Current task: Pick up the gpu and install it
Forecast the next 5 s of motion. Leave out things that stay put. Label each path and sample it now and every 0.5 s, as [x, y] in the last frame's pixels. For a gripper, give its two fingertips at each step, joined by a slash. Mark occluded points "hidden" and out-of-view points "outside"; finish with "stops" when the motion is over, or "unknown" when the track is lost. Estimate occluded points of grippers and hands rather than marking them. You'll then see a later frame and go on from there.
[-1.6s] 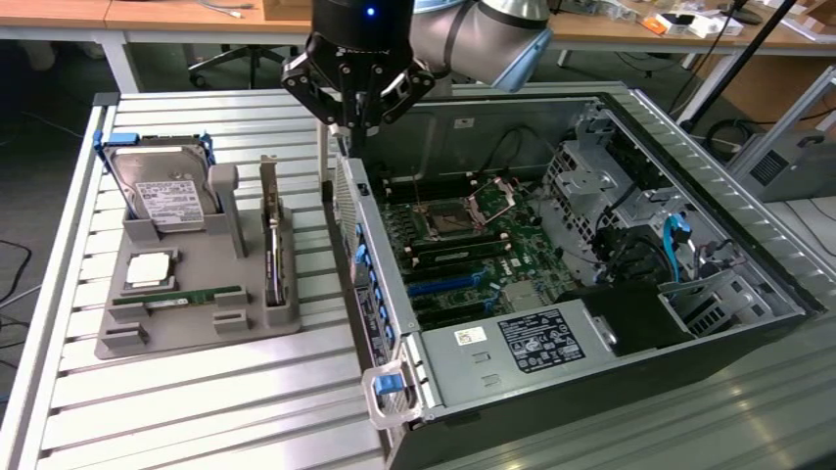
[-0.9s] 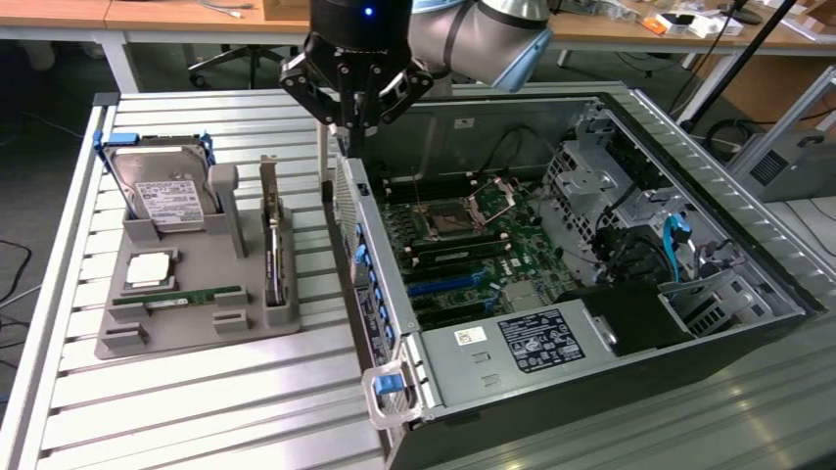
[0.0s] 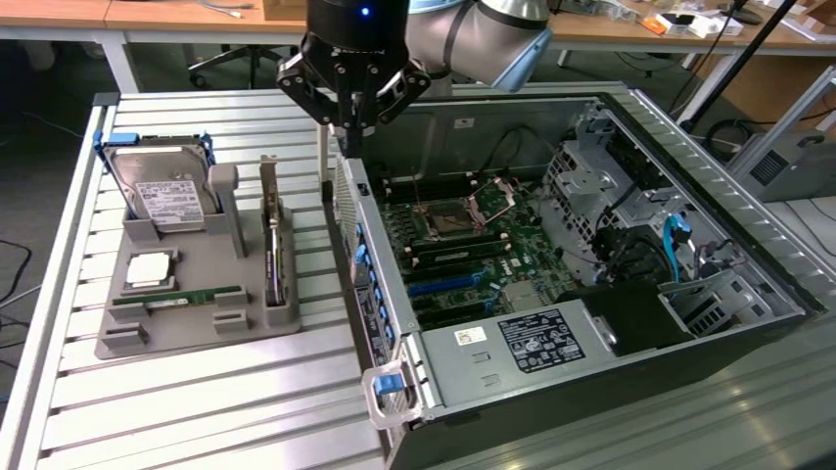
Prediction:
gripper: [353, 149]/[352, 149] [352, 149]/[351, 149] [350, 149]/[349, 149] [347, 149]/[346, 149] [345, 149]/[344, 149] [343, 149]/[343, 149] [342, 150]/[341, 150] stops

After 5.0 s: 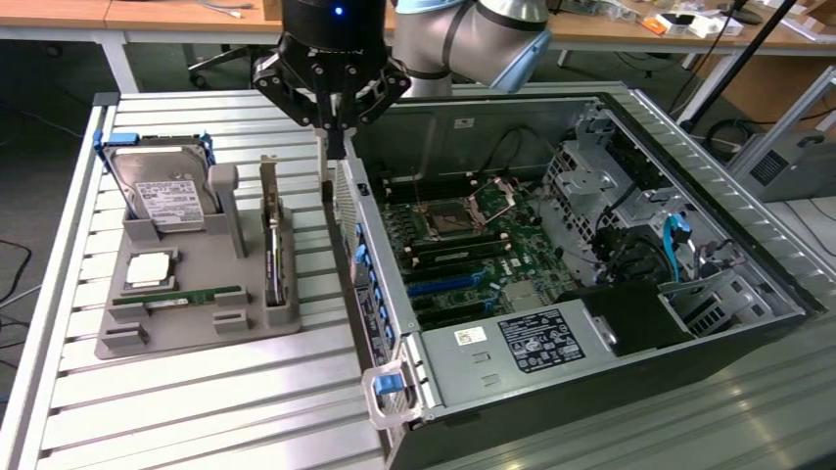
gripper: [335, 150]/[334, 150] [334, 150]/[333, 150] [333, 150]/[332, 150] [331, 151]/[331, 151] [328, 151]/[327, 151] [326, 151]/[325, 151] [321, 152]/[320, 152] stops

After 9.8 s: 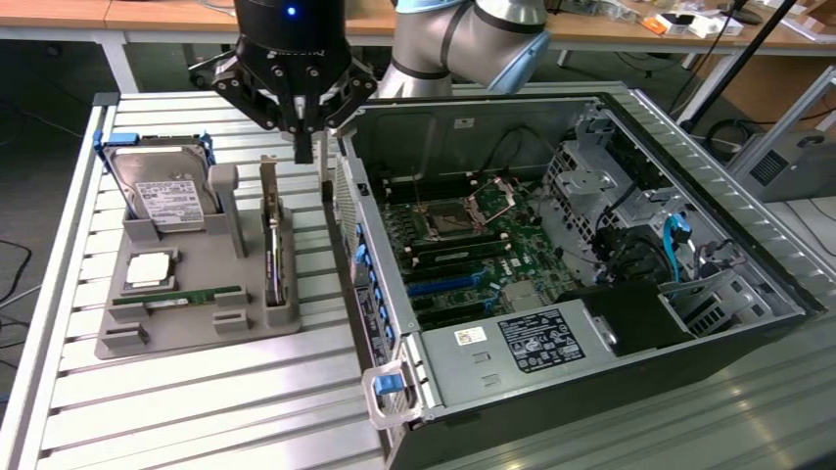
gripper: [304, 154]/[304, 154] [303, 155]/[302, 155] [302, 155]/[301, 155] [300, 155]/[299, 155] [298, 155]/[298, 155] [296, 155]/[296, 155] [293, 156]/[292, 156] [290, 156]/[290, 156] stops

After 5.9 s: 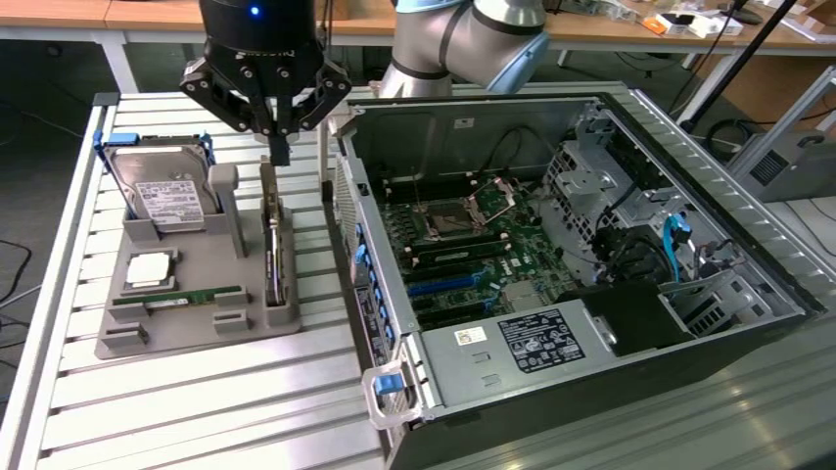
gripper: [281, 157]/[280, 157] [279, 157]/[278, 157] [277, 157]/[276, 157] [275, 158]/[275, 158] [273, 158]/[273, 158] [271, 158]/[270, 158] [268, 158]/[267, 159] [266, 159]/[265, 159] stops

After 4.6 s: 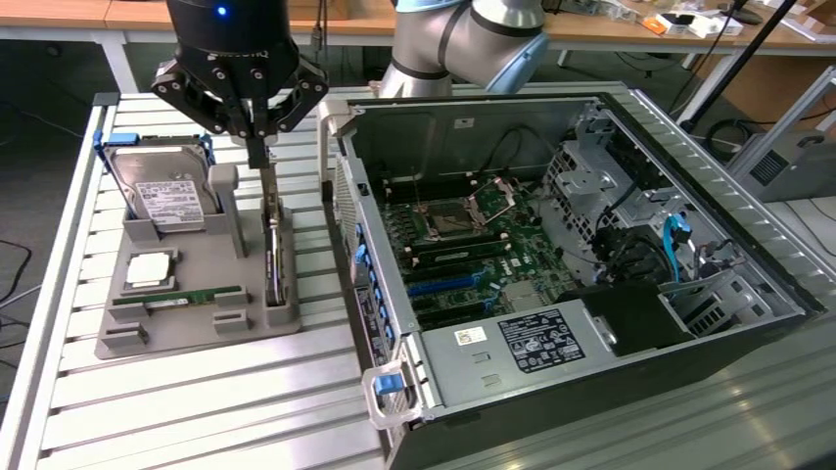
gripper: [260, 159]/[260, 159] [260, 159]/[259, 159] [260, 159]/[259, 159] [264, 159]/[256, 160] [274, 159]/[245, 160] [281, 157]/[237, 159] stops

